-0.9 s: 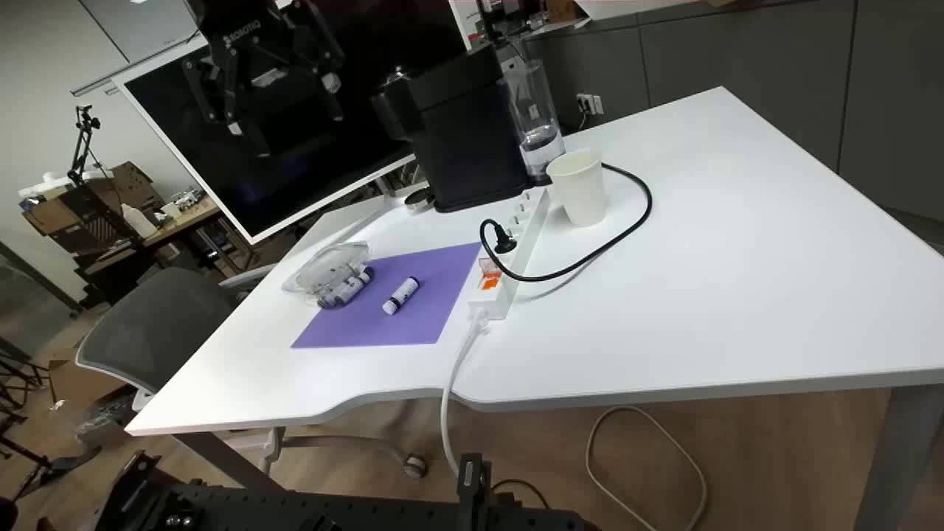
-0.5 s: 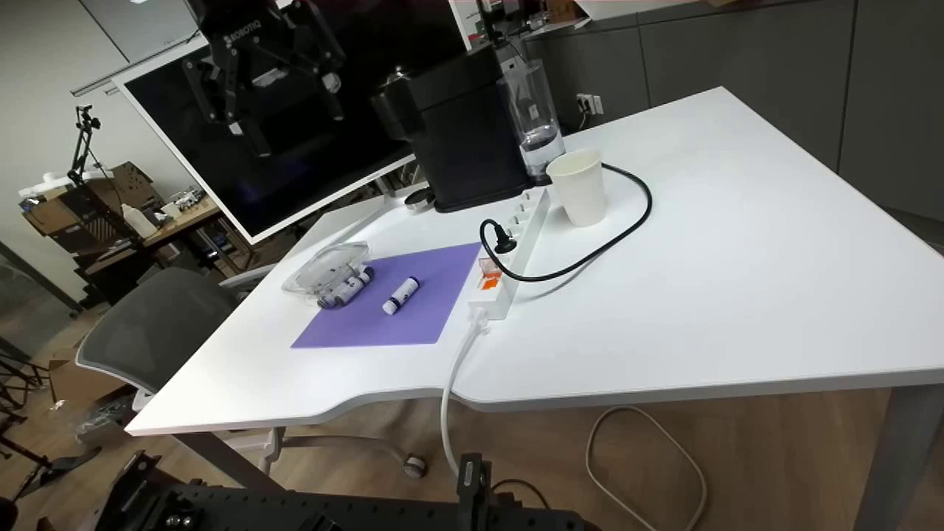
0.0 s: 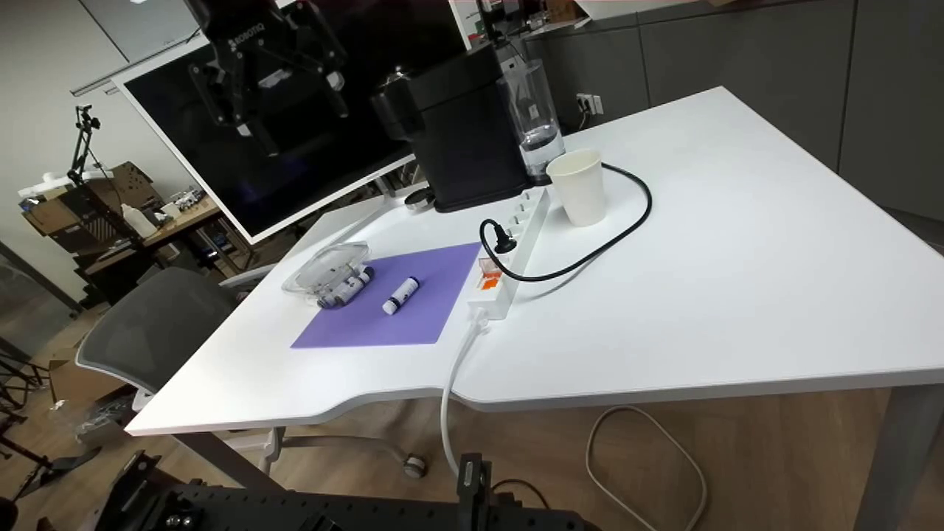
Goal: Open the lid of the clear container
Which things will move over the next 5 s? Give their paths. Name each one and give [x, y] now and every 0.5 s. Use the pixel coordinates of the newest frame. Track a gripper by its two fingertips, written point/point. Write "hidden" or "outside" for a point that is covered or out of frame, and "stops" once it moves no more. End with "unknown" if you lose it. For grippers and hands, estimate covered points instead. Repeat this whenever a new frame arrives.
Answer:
gripper: [344, 116]/[278, 152] [343, 149]/[302, 195] [339, 217]/[310, 263] [340, 248]/[319, 295] [338, 258]/[320, 303] [337, 256]/[322, 300] [339, 253]/[323, 297] stops

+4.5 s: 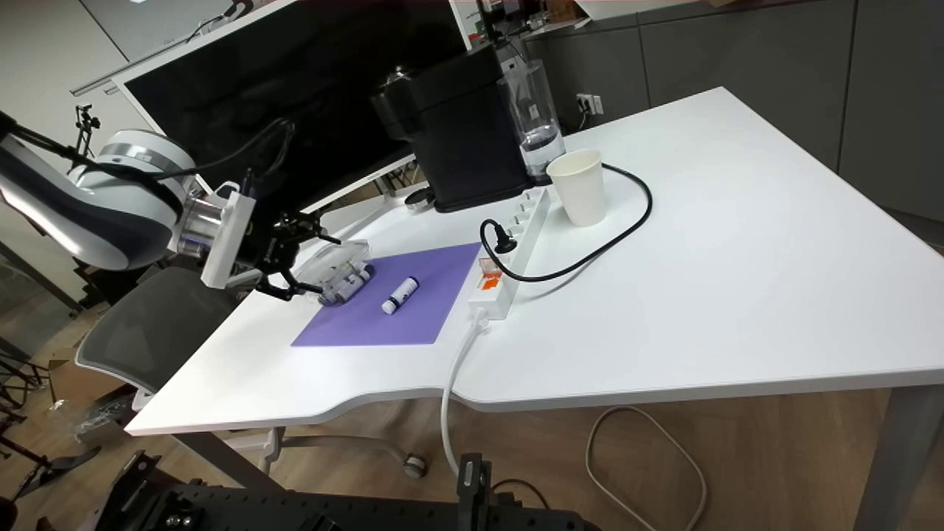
clear plastic container lid: [327, 264] [327, 264] [327, 264] [327, 264] [327, 260] [326, 254] [327, 229] [358, 205] [379, 229] stops
gripper: [338, 245]/[321, 289] [338, 248]/[322, 292] [339, 249]/[323, 294] [337, 249]/[322, 293] [332, 241]/[320, 285] [330, 228]/[319, 272] [322, 190]/[315, 232] [311, 132]/[309, 175] [310, 102]/[303, 148] [288, 86]/[266, 132] [266, 94]/[230, 140]

